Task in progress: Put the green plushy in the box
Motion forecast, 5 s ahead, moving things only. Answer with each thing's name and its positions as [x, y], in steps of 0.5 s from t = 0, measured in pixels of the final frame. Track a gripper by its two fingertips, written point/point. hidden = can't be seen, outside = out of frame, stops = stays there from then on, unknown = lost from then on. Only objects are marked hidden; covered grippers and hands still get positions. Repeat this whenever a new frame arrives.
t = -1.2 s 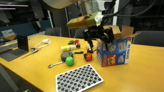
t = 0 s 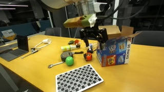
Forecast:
green apple plushy: [70, 61] [70, 61] [70, 61] [70, 61] [70, 61] [70, 61] [70, 61] [71, 62] [72, 62] [77, 58] [86, 45]
gripper: [102, 49]/[88, 46] [81, 47]/[73, 42] [74, 51]/[69, 46] [72, 57]/[69, 51] [68, 60]/[66, 54] [67, 62]/[64, 56] [67, 63]/[65, 58] [70, 64]/[67, 59] [71, 65]/[69, 60] [77, 63]/[74, 58] [86, 47]/[82, 44]

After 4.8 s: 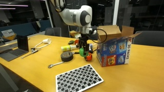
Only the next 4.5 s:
green apple plushy: [84, 52] [88, 34] [93, 16] [108, 16] [112, 31] hidden hidden hidden hidden hidden
gripper: [85, 55]/[81, 51] [83, 33]/[79, 31] [92, 12]/[85, 13] [112, 16]/[104, 18] [116, 33]/[108, 32] [114, 40]/[106, 38] [117, 30]/[107, 29] [101, 7]/[92, 10] [75, 12]/[65, 11] [69, 30]/[57, 26]

